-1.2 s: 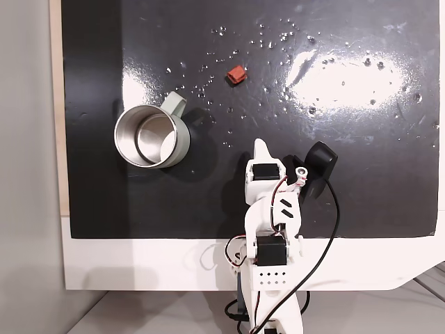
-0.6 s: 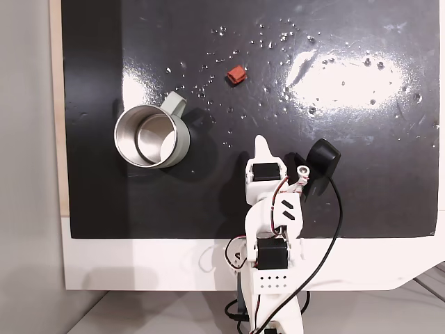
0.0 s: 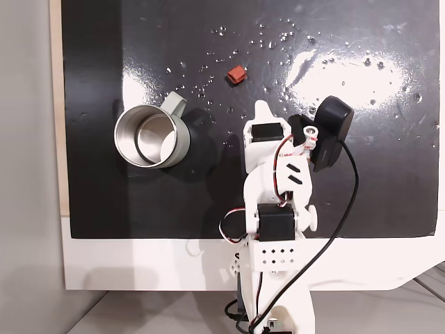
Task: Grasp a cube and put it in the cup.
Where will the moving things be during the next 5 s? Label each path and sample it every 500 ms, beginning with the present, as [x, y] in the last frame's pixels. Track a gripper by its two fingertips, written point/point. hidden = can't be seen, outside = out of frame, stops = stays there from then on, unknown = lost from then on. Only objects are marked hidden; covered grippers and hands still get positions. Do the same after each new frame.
gripper: [261, 100]/[261, 100] [247, 84]/[247, 84] [234, 84]/[234, 83] [234, 85]/[233, 75] [236, 83]/[234, 55] [243, 85]/[241, 57] [243, 84]/[241, 57] [242, 82]/[240, 55] [237, 84]/[234, 63] [236, 83]/[235, 73] [228, 65]/[226, 54]

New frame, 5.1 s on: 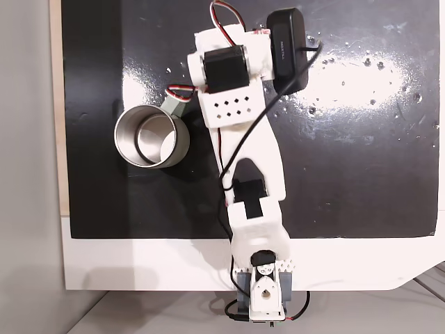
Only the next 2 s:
gripper: [227, 64]/[225, 52] [217, 82]/[214, 69] [171, 120]/[164, 110] [151, 143]/[142, 135] [151, 145]/[128, 125]

